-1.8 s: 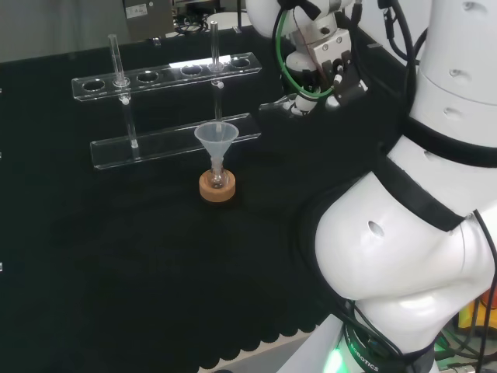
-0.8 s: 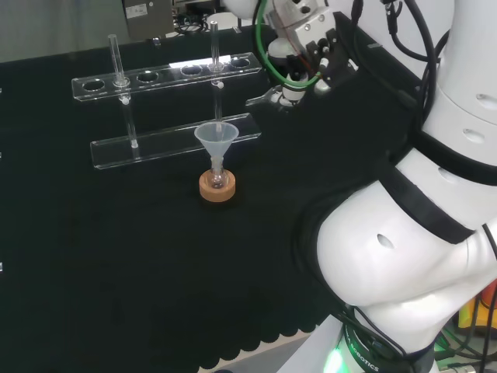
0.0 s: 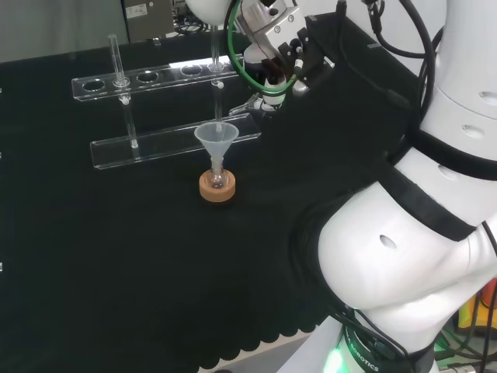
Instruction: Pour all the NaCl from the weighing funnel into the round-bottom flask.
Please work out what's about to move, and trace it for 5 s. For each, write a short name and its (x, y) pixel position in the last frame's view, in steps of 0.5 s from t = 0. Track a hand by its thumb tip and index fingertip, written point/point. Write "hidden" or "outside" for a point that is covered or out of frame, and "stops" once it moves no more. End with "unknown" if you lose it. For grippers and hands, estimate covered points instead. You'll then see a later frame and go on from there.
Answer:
glass weighing funnel: (252, 105) (248, 109) (247, 113) (247, 113) (246, 113) (245, 113) (244, 113) (243, 113) (241, 113) (239, 113) (236, 114)
five-fingered robot hand: (265, 112)/(264, 98) (261, 115)/(259, 101) (260, 118)/(258, 104) (260, 117)/(256, 104) (259, 116)/(255, 103) (258, 116)/(253, 103) (257, 115)/(251, 102) (256, 115)/(250, 102) (254, 115)/(248, 102) (252, 114)/(245, 102) (249, 114)/(242, 102)

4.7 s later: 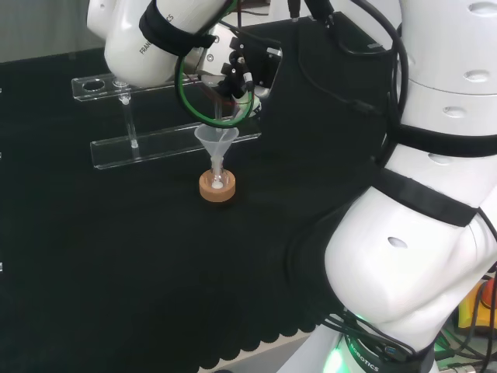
glass weighing funnel: (238, 113) (235, 114) (233, 115) (231, 115) (229, 116) (227, 116) (227, 116) (228, 115) (232, 113) (236, 110) (242, 105)
five-fingered robot hand: (251, 114)/(244, 102) (249, 114)/(241, 102) (246, 114)/(239, 102) (244, 113)/(236, 103) (242, 113)/(234, 103) (241, 113)/(231, 103) (240, 113)/(231, 102) (241, 112)/(232, 101) (245, 111)/(237, 100) (249, 109)/(242, 98) (255, 106)/(249, 94)

